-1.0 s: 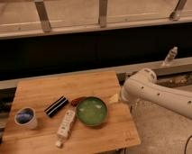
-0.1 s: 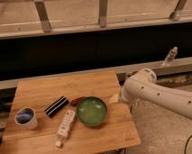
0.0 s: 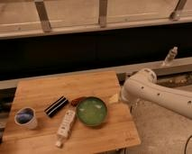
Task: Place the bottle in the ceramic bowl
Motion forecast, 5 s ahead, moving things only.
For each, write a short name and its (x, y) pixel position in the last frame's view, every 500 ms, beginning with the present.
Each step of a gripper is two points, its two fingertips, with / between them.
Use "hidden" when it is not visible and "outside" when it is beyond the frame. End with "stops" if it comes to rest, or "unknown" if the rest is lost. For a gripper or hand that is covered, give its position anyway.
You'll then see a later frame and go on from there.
robot's right gripper: (110, 102)/(132, 104) (110, 102)/(132, 104) (110, 102)/(132, 104) (101, 101)/(122, 100) (89, 101)/(111, 98) (89, 101)/(110, 98) (74, 108)/(96, 101) (59, 113)/(81, 104) (57, 119)/(80, 110) (54, 127)/(77, 117) (50, 129)/(73, 119)

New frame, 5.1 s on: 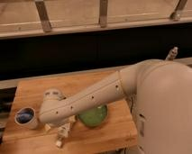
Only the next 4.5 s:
clear plastic bottle with white label: (66, 126) (65, 126) (64, 127) (63, 127) (60, 125) (61, 111) (74, 97) (84, 95) (89, 98) (90, 99)
robot's right gripper: (49, 130)/(72, 120) (51, 132)/(73, 123) (53, 132)/(74, 125) (59, 130)/(67, 126) (59, 126)/(61, 126) (57, 113)/(58, 112) (71, 95)/(72, 95) (87, 98)/(88, 97) (86, 100)/(92, 98) (80, 102)/(97, 96)

